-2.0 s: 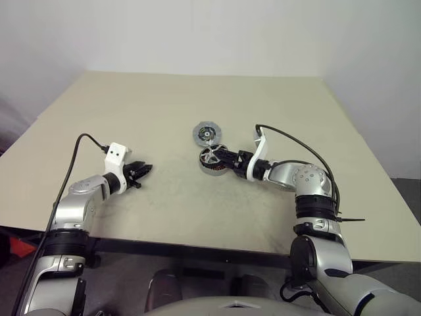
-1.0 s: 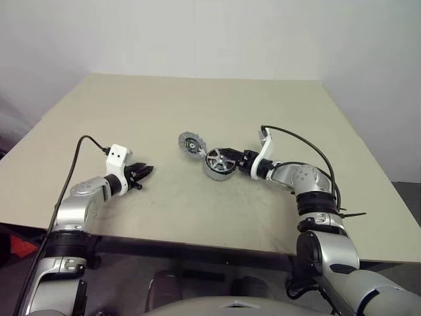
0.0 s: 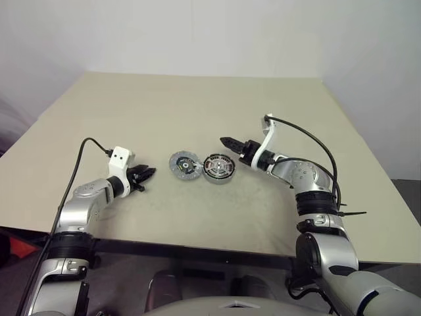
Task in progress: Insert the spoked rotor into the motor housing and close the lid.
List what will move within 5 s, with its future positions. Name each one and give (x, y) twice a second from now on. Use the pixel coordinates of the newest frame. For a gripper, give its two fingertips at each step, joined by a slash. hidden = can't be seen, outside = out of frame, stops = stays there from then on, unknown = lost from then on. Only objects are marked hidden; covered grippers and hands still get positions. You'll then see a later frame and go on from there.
left gripper: (157, 169)/(149, 166) (156, 170)/(149, 167) (155, 170)/(147, 167) (160, 165)/(153, 162) (163, 165)/(157, 161) stops
right gripper: (220, 139)/(224, 137) (216, 157)/(220, 155) (215, 157)/(219, 154) (224, 163)/(224, 159) (228, 173)/(224, 160) (231, 184)/(220, 160) (233, 189)/(223, 159) (234, 189)/(223, 158) (238, 190)/(227, 160) (237, 188)/(225, 159) (235, 188)/(223, 159)

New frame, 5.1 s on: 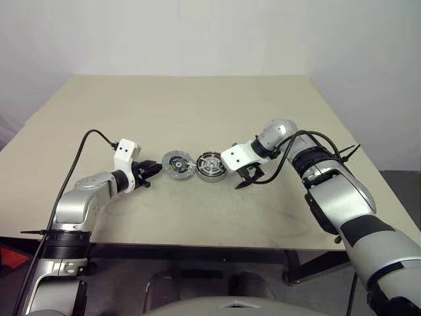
right gripper: (235, 188)/(222, 159) (232, 187)/(217, 160) (231, 186)/(216, 159) (230, 174)/(216, 149) (199, 155)/(198, 132) (199, 123)/(217, 117) (210, 117)/(230, 110) (220, 112)/(242, 106) (224, 113)/(247, 107) (229, 113)/(251, 108) (228, 115)/(249, 109)

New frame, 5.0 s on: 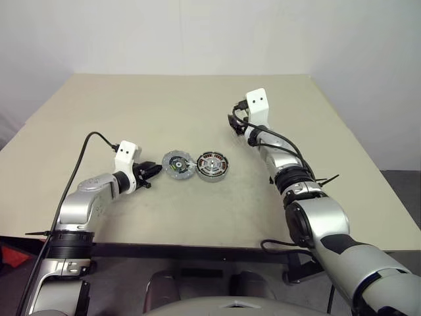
round gray motor lid: (179, 165) (177, 165) (176, 165) (176, 165) (175, 165) (176, 165) (175, 165) (176, 161) (185, 145) (201, 147) hidden
right gripper: (228, 115)/(249, 109) (234, 125)/(245, 105) (238, 146)/(234, 120) (231, 173)/(214, 150) (236, 183)/(219, 160) (231, 182)/(217, 162) (226, 175)/(217, 164) (221, 170)/(217, 165) (217, 167)/(214, 161) (216, 172)/(213, 163) (195, 172)/(196, 164)

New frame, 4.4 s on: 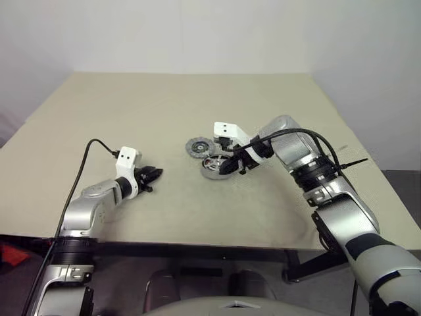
spoked rotor: (217, 163) (208, 168) (200, 174) (193, 178) (193, 178) (193, 178) (193, 178) (194, 178) (194, 174) (193, 167) (192, 162)
round motor housing: (217, 166) (208, 171) (200, 177) (193, 181) (193, 180) (193, 180) (193, 180) (194, 180) (194, 177) (193, 171) (192, 167)
round gray motor lid: (201, 147) hidden hidden (209, 153) (208, 152) (208, 151) (209, 151) (209, 151) (214, 157) (221, 168) (226, 179)
right gripper: (220, 172)/(216, 163) (199, 172)/(199, 164) (179, 172)/(182, 164) (160, 161)/(169, 145) (212, 174)/(199, 153) (220, 199)/(207, 173) (214, 194)/(205, 175) (212, 187)/(206, 177) (207, 183)/(203, 176) (199, 178)/(196, 170) (192, 176)/(189, 167)

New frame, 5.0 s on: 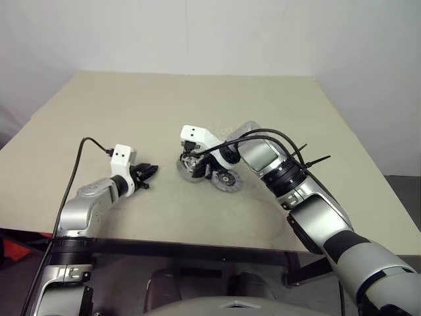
round motor housing: (192, 167) (191, 168) (190, 169) (189, 170) (188, 170) (188, 170) (186, 172) stops
round gray motor lid: (226, 179) (225, 177) (224, 175) (223, 174) (221, 173) (216, 169) (199, 168) (186, 167) (186, 171) stops
right gripper: (192, 176)/(189, 167) (196, 165)/(197, 154) (201, 154)/(204, 141) (226, 153)/(229, 142) (245, 174)/(247, 166) (224, 172)/(226, 166) (202, 169)/(205, 163) (185, 166)/(190, 160) (184, 162)/(190, 158) (200, 149)/(206, 146) (189, 156)/(194, 153)

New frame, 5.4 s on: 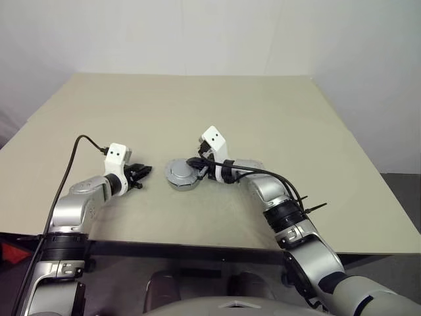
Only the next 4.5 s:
right gripper: (186, 162)/(191, 159) (179, 156)/(184, 151) (173, 171)/(182, 153) (171, 176)/(181, 156) stops

